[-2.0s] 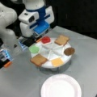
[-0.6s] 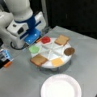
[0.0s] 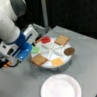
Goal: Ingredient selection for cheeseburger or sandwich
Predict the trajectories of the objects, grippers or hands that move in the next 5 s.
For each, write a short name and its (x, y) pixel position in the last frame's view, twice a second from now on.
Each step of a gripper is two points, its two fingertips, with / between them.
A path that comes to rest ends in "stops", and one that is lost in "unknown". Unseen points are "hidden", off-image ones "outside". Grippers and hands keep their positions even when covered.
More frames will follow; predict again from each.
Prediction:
gripper: (24, 58)/(34, 47) (26, 60)/(35, 49) (27, 66)/(34, 55) (29, 68)/(35, 57) (30, 68)/(36, 57) (32, 67)/(38, 56) (33, 67)/(39, 56) (33, 68)/(39, 56) (34, 68)/(39, 56) (35, 66)/(38, 58) (36, 63)/(38, 61)

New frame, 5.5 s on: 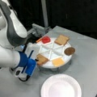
brown bread slice: (40, 60) (40, 60) (40, 60) (39, 60) (38, 60) (37, 57) (36, 59) (44, 66) (53, 74) (57, 81) (60, 88)
gripper: (36, 63)/(38, 61) (36, 63)/(37, 60) (36, 61)/(37, 59) (36, 61)/(37, 59) (35, 60)/(36, 58) (32, 58)/(33, 56) (31, 58)/(32, 56) (35, 68)/(36, 66) (48, 75)/(49, 72) (54, 82)/(56, 79) (58, 88)/(59, 86)

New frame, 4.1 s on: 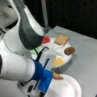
brown bread slice: (55, 75) (58, 82) (61, 89) (60, 90) stops
gripper: (50, 76)/(51, 74) (55, 84)/(56, 81) (58, 89)/(59, 86) (57, 89)/(58, 87) (57, 92)/(60, 85) (56, 95)/(62, 81) (55, 95)/(61, 82) (50, 90)/(57, 75) (43, 73)/(53, 61) (40, 62)/(49, 51) (36, 52)/(43, 42)

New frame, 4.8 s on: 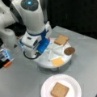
gripper: (37, 54)/(45, 44) (36, 52)/(44, 43) (43, 49)/(51, 42) (46, 49)/(54, 42) (47, 52)/(55, 45) (48, 52)/(55, 45) (48, 52)/(56, 45) (48, 53)/(55, 46) (47, 54)/(55, 47) (47, 54)/(54, 47) (46, 54)/(54, 47)

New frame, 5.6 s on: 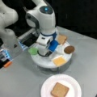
brown bread slice: (60, 39) (57, 38) (52, 38) (48, 39) (45, 40) (45, 40) stops
green lettuce leaf: (33, 51) (33, 54) (35, 57) (37, 60) (39, 61) (40, 61) (40, 61) (40, 61) stops
red tomato slice: hidden (41, 42) (38, 45) (36, 47) (34, 49) (34, 49) (34, 50) stops
brown burger patty: (69, 50) (69, 47) (67, 44) (64, 42) (62, 40) (62, 40) (62, 40) (61, 40) stops
yellow cheese slice: (59, 61) (63, 59) (66, 57) (68, 53) (69, 51) (69, 51) (69, 51) (69, 51) stops
gripper: (47, 54)/(53, 47) (48, 55)/(52, 48) (51, 56)/(51, 48) (51, 56)/(50, 48) (52, 56)/(49, 48) (52, 56)/(49, 48) (52, 56)/(49, 48) (52, 56)/(49, 48) (52, 54)/(48, 47) (48, 44)/(46, 37) (43, 46)/(46, 38)

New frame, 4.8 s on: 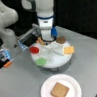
gripper: (47, 44)/(46, 37) (36, 48)/(43, 41) (27, 56)/(38, 48) (21, 66)/(32, 57) (26, 67)/(35, 57) (27, 67)/(35, 56) (31, 69)/(36, 58) (33, 70)/(37, 59) (33, 68)/(37, 57) (33, 67)/(36, 56) (36, 66)/(38, 55)

